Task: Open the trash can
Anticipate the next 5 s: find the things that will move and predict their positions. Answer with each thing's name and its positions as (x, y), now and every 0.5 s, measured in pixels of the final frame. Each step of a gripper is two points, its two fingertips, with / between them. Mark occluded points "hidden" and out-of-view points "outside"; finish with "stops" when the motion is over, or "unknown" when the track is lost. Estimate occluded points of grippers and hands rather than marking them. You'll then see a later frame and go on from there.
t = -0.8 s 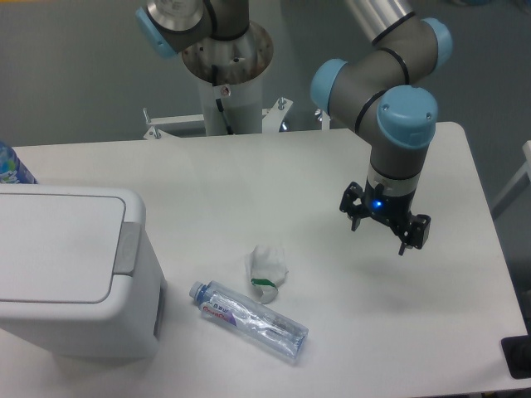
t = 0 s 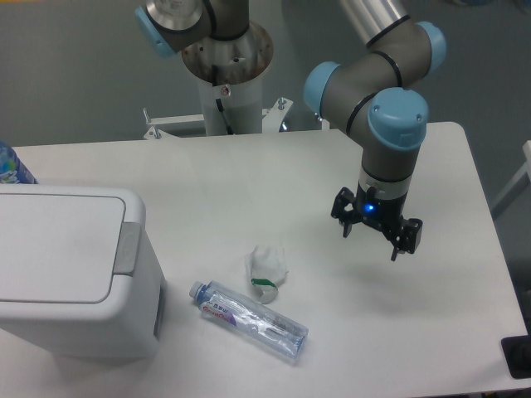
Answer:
gripper: (395, 255)/(351, 233) (379, 275)/(324, 264) (343, 292)/(285, 279) (306, 294)/(243, 278) (278, 269)/(214, 249) (239, 260)/(177, 240) (200, 266)/(138, 246) (196, 276)/(134, 257) (196, 276)/(135, 258) (203, 281)/(138, 261) (309, 287)/(244, 269)

